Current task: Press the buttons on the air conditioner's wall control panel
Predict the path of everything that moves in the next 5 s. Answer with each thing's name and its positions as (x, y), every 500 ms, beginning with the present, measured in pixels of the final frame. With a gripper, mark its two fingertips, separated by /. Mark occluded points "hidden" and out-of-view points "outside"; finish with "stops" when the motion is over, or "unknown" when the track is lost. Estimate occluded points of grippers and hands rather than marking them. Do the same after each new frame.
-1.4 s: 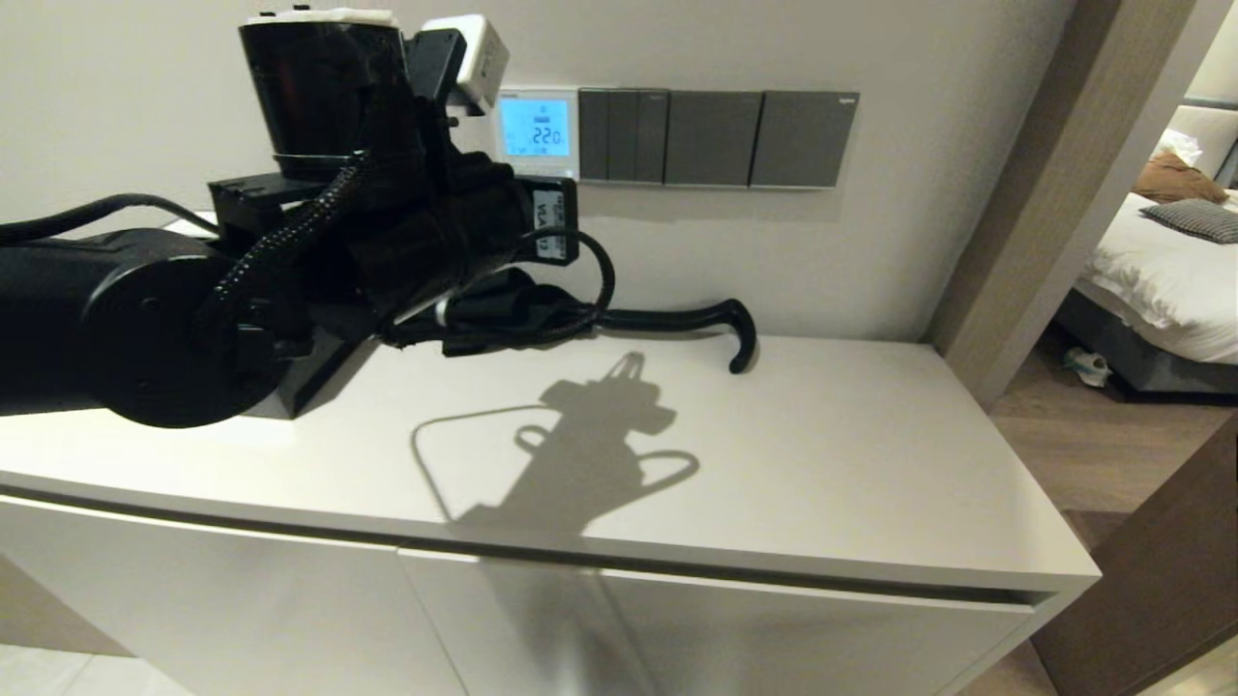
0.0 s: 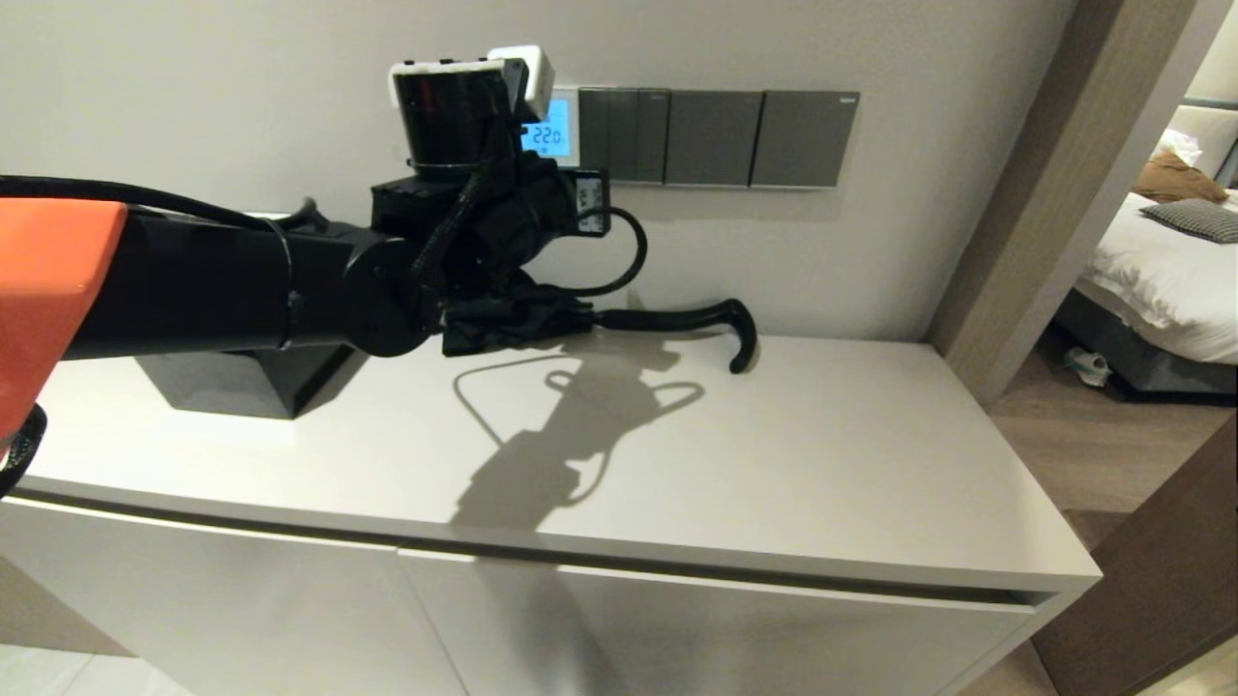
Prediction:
black robot gripper: (565, 172)/(573, 172) (561, 174)/(569, 174) (558, 173)/(566, 173) (556, 172)/(564, 172) (554, 168)/(562, 168) (504, 129)/(514, 129) (259, 151)/(267, 159) (2, 263)/(8, 273) outside outside outside

